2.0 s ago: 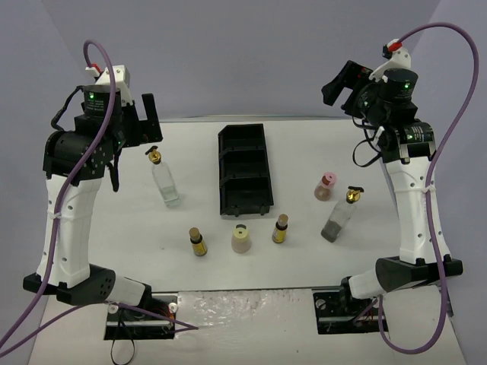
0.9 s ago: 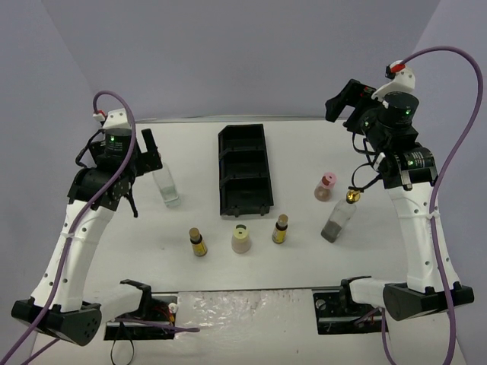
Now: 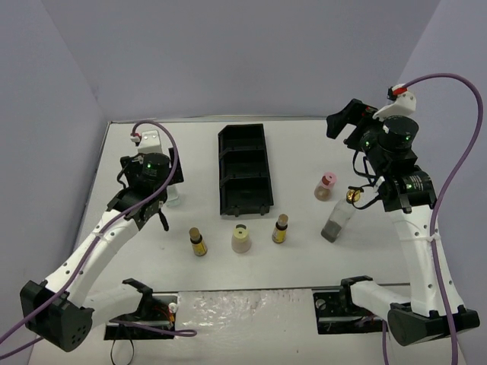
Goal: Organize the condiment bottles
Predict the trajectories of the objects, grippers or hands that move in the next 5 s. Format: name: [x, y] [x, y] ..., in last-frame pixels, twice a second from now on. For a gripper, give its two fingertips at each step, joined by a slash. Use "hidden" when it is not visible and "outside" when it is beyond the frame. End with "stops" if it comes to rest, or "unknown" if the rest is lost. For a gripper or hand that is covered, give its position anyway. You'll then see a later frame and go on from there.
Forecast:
clear glass bottle with gold spout: [164, 180] hidden [164, 180] [164, 180] [162, 180] [160, 175] hidden [205, 105] [239, 107] [253, 115] [260, 121]
robot's left gripper: [139, 172]/[171, 166] [142, 175]/[171, 168] [147, 173]/[175, 166] [148, 174]/[176, 167] [145, 176]/[171, 167] [149, 172]/[164, 168] [153, 136]/[170, 132] [198, 96]/[214, 96] [234, 96]/[247, 99] [249, 105]/[263, 108] [257, 117]/[269, 120]
robot's right gripper: [330, 117]/[360, 127] [329, 121]/[359, 131] [330, 125]/[360, 133] [331, 128]/[361, 136] [329, 130]/[360, 137] [328, 131]/[359, 138] [329, 131]/[360, 139] [327, 131]/[358, 139] [324, 131]/[354, 138] [316, 139]/[345, 145] [314, 140]/[343, 146]

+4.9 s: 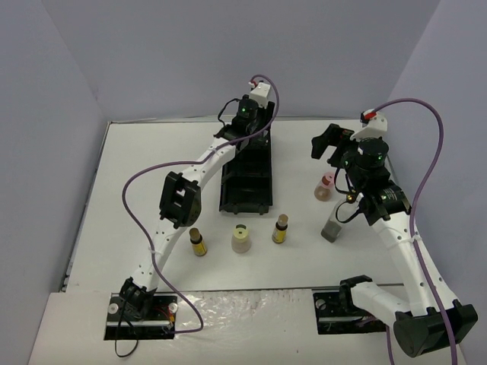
robot's left gripper: [257, 113]/[270, 116] [257, 116]/[269, 120] [251, 120]/[274, 127] [252, 110]/[276, 118] [234, 122]/[259, 130] [222, 118]/[253, 126] [268, 154]/[295, 174] [310, 179]/[332, 204] [325, 194]/[347, 218] [331, 202]/[352, 224] [335, 200]/[357, 221]
robot's right gripper: [314, 139]/[343, 145] [313, 140]/[342, 146] [312, 140]/[341, 146] [313, 142]/[343, 148] [321, 148]/[351, 155] [337, 159]/[369, 170] [360, 161]/[393, 176] [375, 145]/[411, 163] stops

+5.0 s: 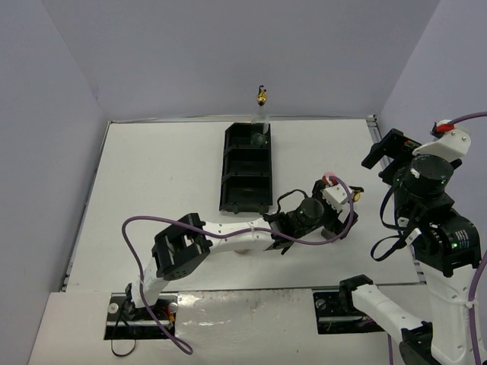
gold-spout glass bottle with dark contents: [340, 217] [340, 216] [340, 216] [340, 218] [342, 214] [323, 185] [280, 139] [230, 97] [233, 106] [234, 104] [235, 109]
robot's left gripper: [336, 199]/[358, 221] [342, 200]/[364, 221] [344, 199]/[366, 219] [347, 205]/[359, 215] [347, 204]/[358, 217] [349, 182]/[362, 196] [286, 126]/[301, 137] [230, 83]/[245, 88] [235, 95]/[247, 99] stops
robot's right gripper: [374, 145]/[411, 162] [375, 147]/[413, 164] [375, 149]/[414, 165] [374, 151]/[412, 166] [376, 150]/[415, 166] [385, 145]/[424, 163] [386, 145]/[425, 163] [368, 144]/[405, 159] [356, 143]/[393, 155] [350, 141]/[385, 153] [345, 143]/[380, 153]

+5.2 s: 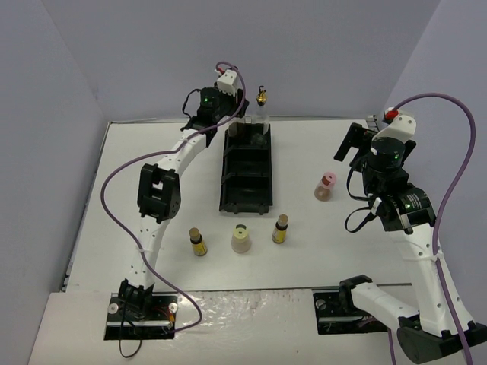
gold-spout glass bottle with dark contents: [235, 112] [236, 116] [237, 120] stops
robot's left gripper: [236, 99]/[248, 103] [238, 110]/[249, 114] [241, 114]/[252, 118] [236, 112]/[255, 118] [234, 100]/[254, 108] [230, 94]/[252, 102] [222, 109]/[244, 117] [229, 127]/[254, 138] [192, 155]/[222, 163] [181, 162]/[212, 170] [179, 162]/[210, 171]
robot's right gripper: [345, 142]/[380, 153] [343, 142]/[378, 152] [342, 143]/[377, 153] [341, 144]/[375, 153] [341, 144]/[376, 153] [341, 144]/[376, 153] [342, 148]/[376, 158] [334, 161]/[367, 170] [314, 182]/[344, 188] [267, 187]/[298, 186] [272, 199]/[303, 199]

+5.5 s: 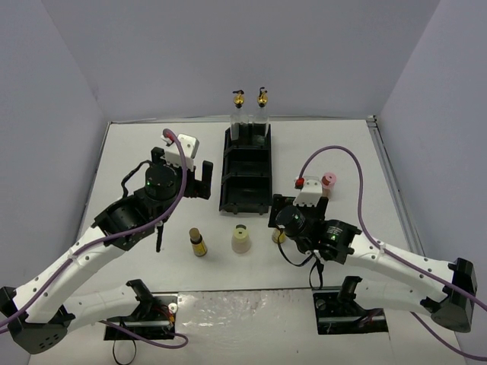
small yellow-label bottle: [280, 230] [280, 230] hidden hidden hidden hidden hidden hidden hidden [260, 154] [258, 153]
robot's left gripper: [178, 163]/[209, 172] [179, 165]/[209, 173] [177, 166]/[208, 175] [177, 167]/[207, 176] [176, 167]/[206, 176] [175, 167]/[206, 176] [173, 168]/[204, 177] stops
robot's right gripper: [275, 209]/[306, 211] [271, 216]/[300, 218] [272, 216]/[296, 218] [272, 217]/[293, 218] [272, 221]/[292, 222] [272, 223]/[292, 224] [274, 223]/[287, 224] [276, 223]/[287, 223] [270, 187]/[282, 188] [264, 150]/[276, 151] [254, 148]/[264, 148]

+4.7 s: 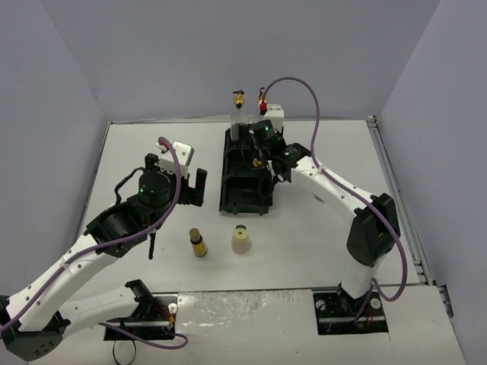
robot's left gripper: [171, 169]/[202, 178] [171, 169]/[201, 179] [170, 170]/[201, 180] [169, 170]/[200, 180] [169, 171]/[199, 182] [166, 171]/[198, 181] [147, 158]/[183, 164] [114, 148]/[149, 143] [121, 151]/[153, 145] stops
robot's right gripper: [257, 147]/[268, 147] [256, 145]/[266, 146] [256, 155]/[265, 155] [258, 158]/[267, 157] [252, 155]/[271, 155] [255, 146]/[277, 147] [238, 162]/[264, 158] [204, 208]/[230, 195] [192, 232]/[216, 216] [186, 237]/[209, 222] [186, 241]/[207, 227]

